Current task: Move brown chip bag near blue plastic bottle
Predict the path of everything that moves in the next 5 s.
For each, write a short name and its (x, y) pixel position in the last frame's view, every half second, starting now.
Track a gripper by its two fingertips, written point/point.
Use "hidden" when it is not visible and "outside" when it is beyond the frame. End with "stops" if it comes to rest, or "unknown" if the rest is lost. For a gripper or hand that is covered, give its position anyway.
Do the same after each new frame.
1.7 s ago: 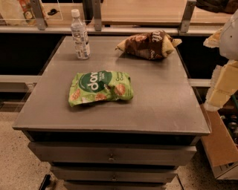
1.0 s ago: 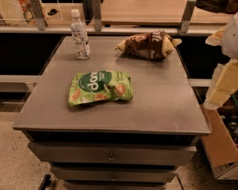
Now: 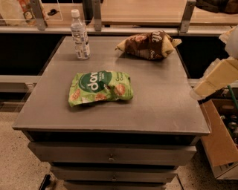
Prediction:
robot gripper with yellow fingers: (194, 95)/(221, 37) (186, 85)/(222, 40) (179, 76)/(224, 42) (178, 74)/(223, 41) (169, 68)/(213, 39) (160, 61)/(200, 36) (157, 57)/(192, 34) (159, 53)/(189, 33) (158, 49)/(184, 32) (152, 44)/(177, 29) (151, 43)/(174, 30)

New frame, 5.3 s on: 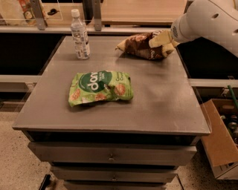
brown chip bag: (148, 45) (148, 45) (148, 45) (147, 44) (146, 43) (142, 43) (134, 44) (127, 44) (118, 45) (112, 46) (109, 47)
robot gripper with yellow fingers: (151, 44)/(173, 30) (153, 46)/(174, 33) (155, 46)/(171, 34) (157, 44)/(165, 36) (158, 43)/(163, 38) (156, 43)/(159, 38) (148, 42)/(152, 37) (140, 41)/(144, 36) (132, 42)/(135, 37) (126, 44)/(129, 39) (123, 45)/(126, 41)

